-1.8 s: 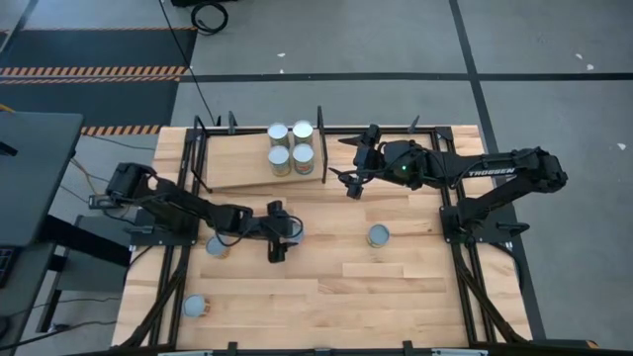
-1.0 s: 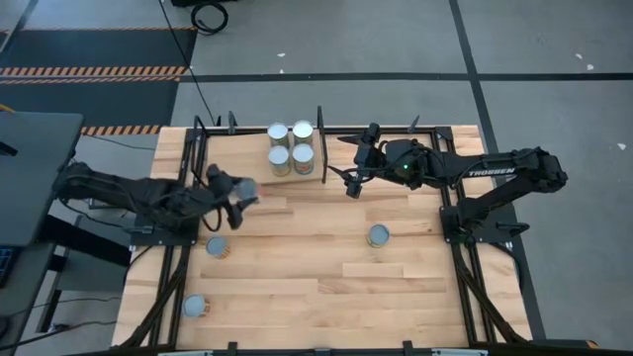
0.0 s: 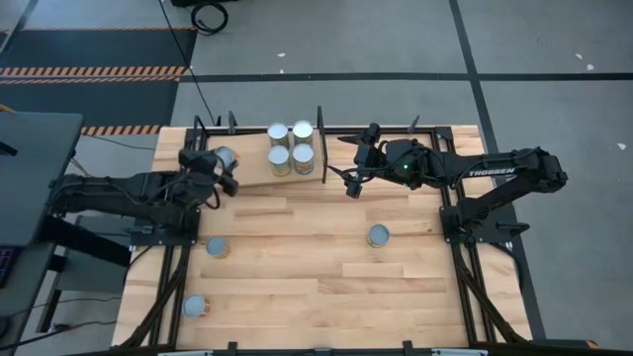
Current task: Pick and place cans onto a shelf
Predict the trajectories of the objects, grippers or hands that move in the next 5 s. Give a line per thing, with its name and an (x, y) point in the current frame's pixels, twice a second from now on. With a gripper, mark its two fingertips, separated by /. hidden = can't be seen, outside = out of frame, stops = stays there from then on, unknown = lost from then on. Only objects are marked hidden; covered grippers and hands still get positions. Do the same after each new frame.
small can with red label: (226, 158) (224, 152) (227, 151) (231, 152) (232, 151) (236, 147) (241, 142) (244, 140) (247, 141) (249, 141) (252, 141)
robot's left gripper: (219, 150)/(236, 160) (211, 143)/(229, 147) (219, 146)/(238, 150) (222, 147)/(240, 151) (219, 145)/(238, 147) (223, 141)/(243, 143) (229, 141)/(247, 138) (240, 137)/(258, 138) (242, 137)/(259, 138) stops

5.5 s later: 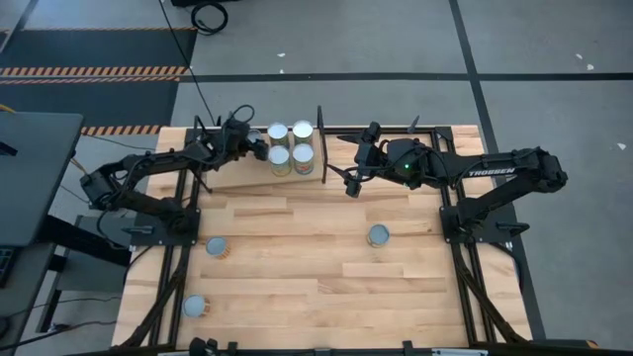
robot's right gripper: (327, 164)/(337, 137) (327, 164)/(337, 137) (327, 164)/(337, 138) (327, 164)/(337, 137) (327, 164)/(337, 137) (327, 164)/(337, 138) (327, 164)/(337, 138) (326, 163)/(337, 136) (323, 167)/(332, 139) (326, 180)/(332, 152) (327, 186)/(332, 158)

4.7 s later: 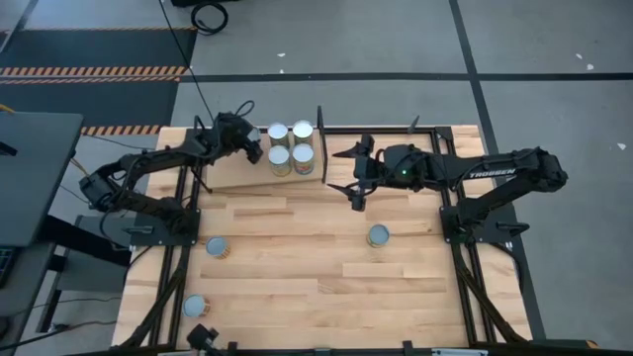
robot's left gripper: (247, 129)/(261, 140) (252, 131)/(264, 143) (252, 131)/(265, 145) (249, 128)/(264, 143) (243, 134)/(259, 149) (244, 134)/(260, 141) (252, 138)/(266, 151) (252, 139)/(266, 151) (252, 140)/(266, 153) (252, 140)/(266, 153) (257, 143)/(268, 159)

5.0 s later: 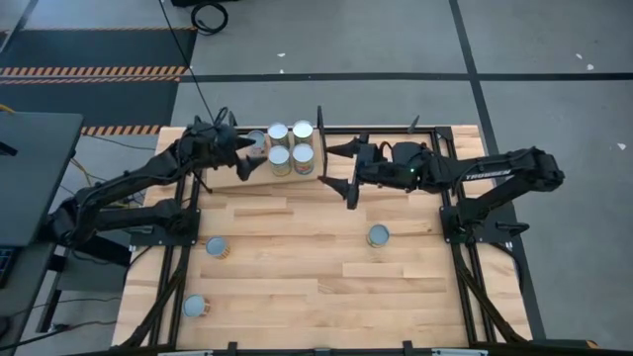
small can with yellow-green label: (378, 236) (378, 236) (378, 236) hidden hidden (296, 243) (296, 243) (296, 243) (281, 226) (263, 204) (245, 182)
robot's left gripper: (257, 143)/(268, 159) (267, 178)/(268, 201) (273, 204)/(267, 231) (270, 218)/(262, 245) (265, 215)/(262, 242) (269, 224)/(267, 250) (294, 229)/(291, 254) (303, 232)/(301, 256) (296, 232)/(295, 250) (253, 198)/(257, 217) (245, 171)/(251, 189)
robot's right gripper: (317, 176)/(324, 150) (341, 208)/(347, 186) (392, 231)/(401, 209) (393, 244)/(395, 229) (340, 247)/(340, 239) (320, 242)/(320, 233) (336, 229)/(337, 220) (337, 225)/(338, 216) (353, 226)/(355, 217) stops

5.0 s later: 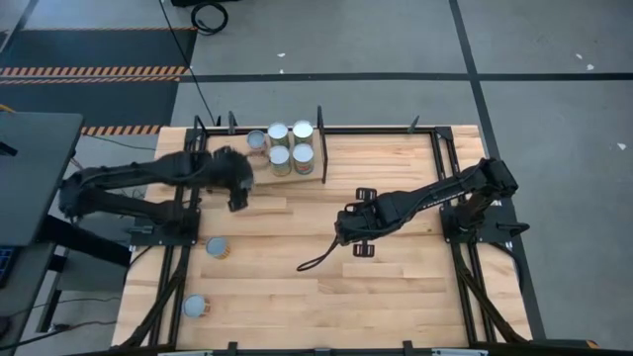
small can with yellow-green label: (245, 182) (254, 162) stops
robot's left gripper: (245, 171)/(251, 189) (253, 153)/(259, 168) (255, 152)/(261, 168) (258, 153)/(264, 169) (258, 155)/(263, 170) (258, 153)/(264, 172) (257, 152)/(263, 171) (249, 147)/(256, 167) (248, 190)/(250, 214) (222, 245)/(220, 272) (209, 237)/(212, 261)
robot's right gripper: (355, 227)/(355, 218) (356, 232)/(357, 223) (357, 233)/(357, 224) (357, 233)/(358, 225) (357, 234)/(358, 225) (357, 234)/(358, 225) (357, 234)/(358, 225) (357, 234)/(358, 225) (357, 234)/(359, 225) (347, 236)/(349, 228) (340, 239)/(342, 230)

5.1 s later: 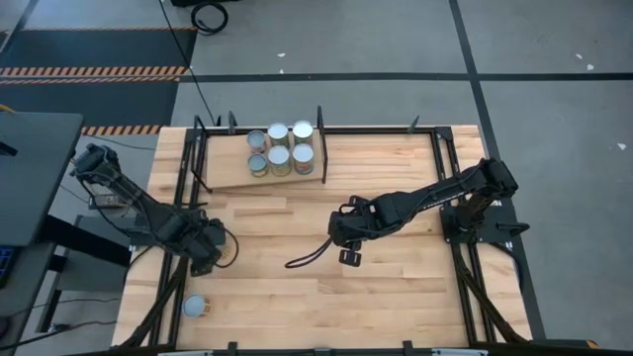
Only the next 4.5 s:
small can with orange label: (218, 247) hidden hidden hidden hidden hidden hidden hidden hidden (228, 168)
robot's left gripper: (208, 235)/(211, 259) (214, 233)/(216, 255) (219, 236)/(220, 256) (231, 217)/(233, 235) (222, 169)/(228, 185) (226, 161)/(232, 175) (224, 157)/(231, 173) (225, 158)/(232, 174) (227, 147)/(234, 165) (254, 139)/(256, 158)
robot's right gripper: (340, 239)/(342, 231) (340, 240)/(342, 231) (340, 240)/(342, 232) (342, 244)/(343, 235) (343, 250)/(345, 241) stops

